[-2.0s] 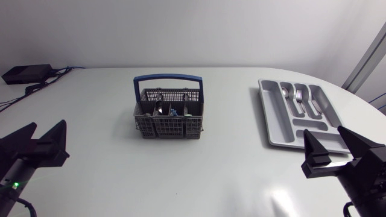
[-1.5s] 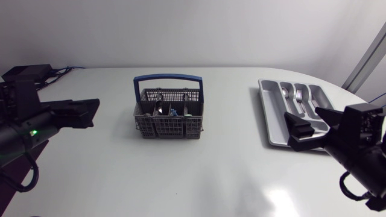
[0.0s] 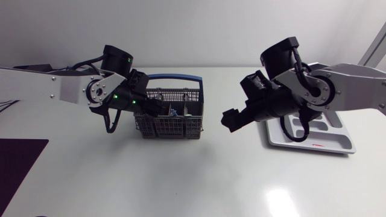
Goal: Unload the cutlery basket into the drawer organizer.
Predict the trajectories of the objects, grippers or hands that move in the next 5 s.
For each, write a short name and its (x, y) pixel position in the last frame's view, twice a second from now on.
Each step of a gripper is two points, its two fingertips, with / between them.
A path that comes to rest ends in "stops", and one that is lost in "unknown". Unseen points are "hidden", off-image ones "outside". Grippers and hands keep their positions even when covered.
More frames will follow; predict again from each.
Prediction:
metal spoon: (160, 116) (162, 111) (163, 107) (164, 102) (163, 79) (191, 91) (208, 103) (210, 107) (212, 106) (218, 117) (263, 125)
robot's left gripper: (152, 104)/(164, 108) (159, 102)/(166, 105) (162, 103)/(163, 103) (161, 84)/(161, 85) (155, 60)/(155, 61) (196, 80)/(197, 80) (201, 85)/(202, 85) (203, 89)/(204, 89) (203, 90)/(204, 90) (194, 74)/(209, 76) (172, 59)/(188, 69)
robot's right gripper: (221, 124)/(243, 115) (221, 124)/(243, 115) (222, 129)/(243, 118) (221, 129)/(243, 116) (225, 122)/(248, 102) (217, 120)/(238, 100) (208, 115)/(225, 100) (205, 104)/(211, 99) (206, 106)/(207, 105) (209, 118)/(209, 118) (261, 121)/(261, 121)

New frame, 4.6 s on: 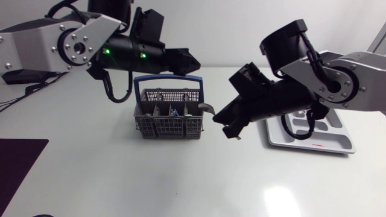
metal spoon: (219, 119) (274, 126) (313, 133) (322, 140) (320, 144) stops
light green plastic spoon: (189, 123) (189, 123) (189, 123) (189, 123) (189, 122) (190, 122) (190, 122) (190, 121) (190, 109) (194, 100) (207, 108)
robot's left gripper: (186, 64)/(203, 66) (174, 61)/(189, 73) (186, 90)/(193, 110) (186, 99)/(189, 120) (186, 104)/(188, 118) (187, 106)/(189, 117) (190, 102)/(191, 113) (189, 106)/(189, 113) (191, 106)/(191, 106) (190, 84)/(190, 85) (200, 99)/(200, 99)
robot's right gripper: (214, 121)/(214, 121) (272, 126)/(272, 126) (309, 135)/(309, 135) (319, 140)/(319, 139) (317, 146)/(320, 131) (311, 152)/(315, 133) (311, 152)/(315, 132) (310, 154)/(314, 134) (304, 159)/(308, 138) (286, 138)/(294, 114) (234, 129)/(248, 105)

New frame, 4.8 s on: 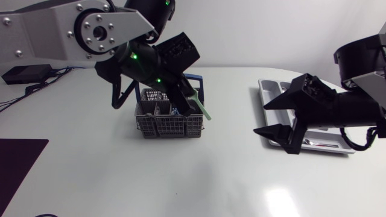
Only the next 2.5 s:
light green plastic spoon: (199, 104) (218, 116) (220, 117) (223, 117) (244, 123) (286, 129)
robot's left gripper: (194, 93)/(194, 93) (209, 104)/(209, 105) (212, 105)/(213, 105) (211, 103)/(212, 103) (190, 67)/(213, 69) (168, 75)/(183, 96)
robot's right gripper: (253, 133)/(264, 109) (219, 124)/(233, 102) (212, 117)/(219, 106) (215, 114)/(216, 113) (223, 129)/(224, 128) (278, 133)/(278, 132)

